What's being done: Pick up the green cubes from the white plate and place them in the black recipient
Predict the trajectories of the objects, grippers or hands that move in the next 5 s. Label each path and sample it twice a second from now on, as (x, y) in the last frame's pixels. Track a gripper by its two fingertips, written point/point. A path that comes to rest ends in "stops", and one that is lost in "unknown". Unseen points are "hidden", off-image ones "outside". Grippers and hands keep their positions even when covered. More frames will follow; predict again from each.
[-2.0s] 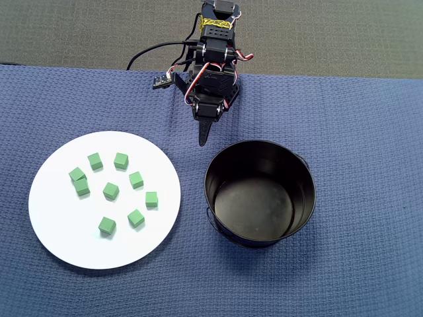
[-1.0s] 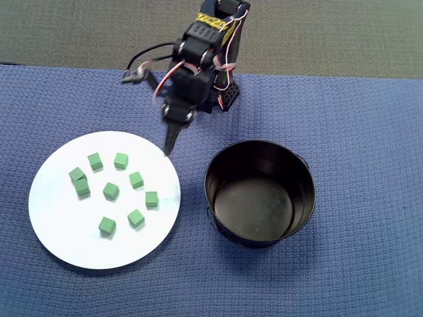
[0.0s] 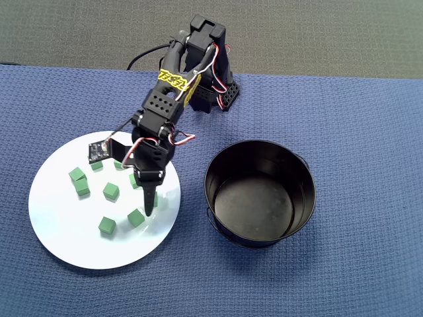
green cube: (151, 199) (151, 199) (151, 198) (158, 188) (176, 165) (223, 160) (246, 199) (254, 216) stops
gripper: (146, 187)/(148, 211) (156, 191)/(158, 215) (155, 193)/(157, 214) (149, 194)/(149, 196) (147, 174)/(146, 176) (219, 155)/(219, 156) (245, 178)/(253, 196) (213, 174)/(220, 197) (138, 167)/(133, 194) (133, 158)/(148, 182) (127, 164)/(141, 187)

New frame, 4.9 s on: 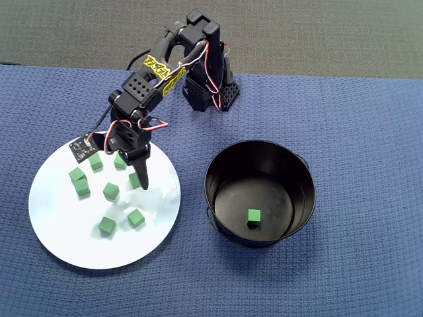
green cube: (136, 180) (136, 180) (136, 180) (136, 181) (135, 180) (140, 163) (190, 146) (225, 176) (230, 222) stops
gripper: (127, 163)/(141, 186) (125, 170)/(136, 193) (125, 175)/(135, 194) (131, 178)/(139, 192) (130, 179)/(131, 181) (131, 166)/(132, 168) (179, 139)/(180, 141) (233, 168)/(235, 170) (229, 168)/(241, 183) (143, 156)/(151, 169) (119, 157)/(111, 168)

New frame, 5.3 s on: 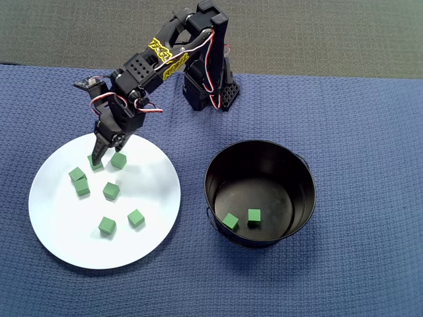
green cube: (254, 217) (254, 217) (254, 217) (254, 217) (254, 217) (254, 217) (254, 217) (252, 221) (251, 225) (249, 228) (249, 228)
green cube: (118, 160) (118, 160) (118, 160) (119, 161) (120, 160) (121, 158) (118, 149) (175, 164) (233, 178) (278, 194) (276, 197)
gripper: (115, 154)/(102, 162) (123, 156)/(111, 165) (135, 153)/(127, 165) (126, 156)/(118, 167) (124, 156)/(118, 165) (123, 156)/(121, 158) (119, 147)/(118, 149) (163, 143)/(162, 144) (249, 184)/(249, 185) (237, 176)/(241, 186) (134, 168)/(129, 178)

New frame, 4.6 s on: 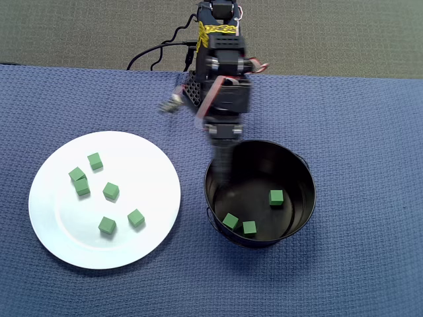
green cube: (111, 191) (111, 191) (111, 191) (111, 191) (112, 190) (113, 189) (114, 188) (114, 162) (192, 166) (247, 192) (257, 206)
gripper: (215, 174)/(218, 184) (133, 170)/(127, 181) (121, 171)/(113, 183) (117, 174)/(109, 188) (111, 181)/(103, 194) (111, 183)/(108, 187) (110, 183)/(109, 185) (107, 157)/(106, 159) (180, 154)/(180, 156) (252, 179)/(254, 183) (195, 162)/(192, 173)

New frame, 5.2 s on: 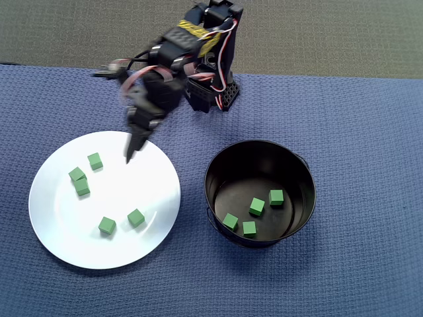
green cube: (95, 161) (95, 161) (95, 161) (95, 161) (95, 161) (95, 161) (94, 160) (91, 155) (95, 143) (159, 146) (243, 166)
gripper: (138, 154)/(131, 162) (98, 163)/(103, 176) (116, 152)/(123, 165) (100, 149)/(107, 161) (90, 154)/(97, 165) (85, 155)/(92, 165) (86, 156)/(90, 164) (86, 156)/(87, 158) (87, 145)/(87, 147) (161, 145)/(161, 147) (239, 163)/(243, 168)

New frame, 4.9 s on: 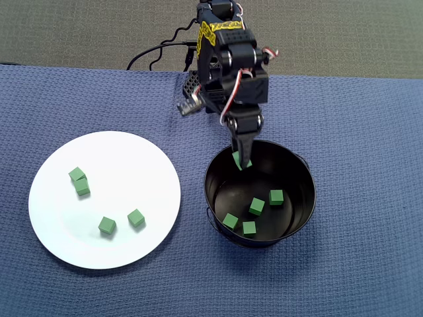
green cube: (242, 159) (246, 195) stops
green cube: (77, 176) (77, 176) (77, 176) (77, 176) (77, 176) (77, 176) (77, 176) (77, 176) (77, 176) (76, 174) (72, 169)
gripper: (239, 161)/(240, 162) (217, 162)/(230, 181) (95, 152)/(90, 161) (72, 154)/(64, 161) (66, 147)/(53, 150) (71, 160)/(72, 176) (70, 162)/(78, 178) (73, 162)/(85, 179) (73, 164)/(82, 178) (68, 167)/(75, 179) (68, 168)/(69, 170)

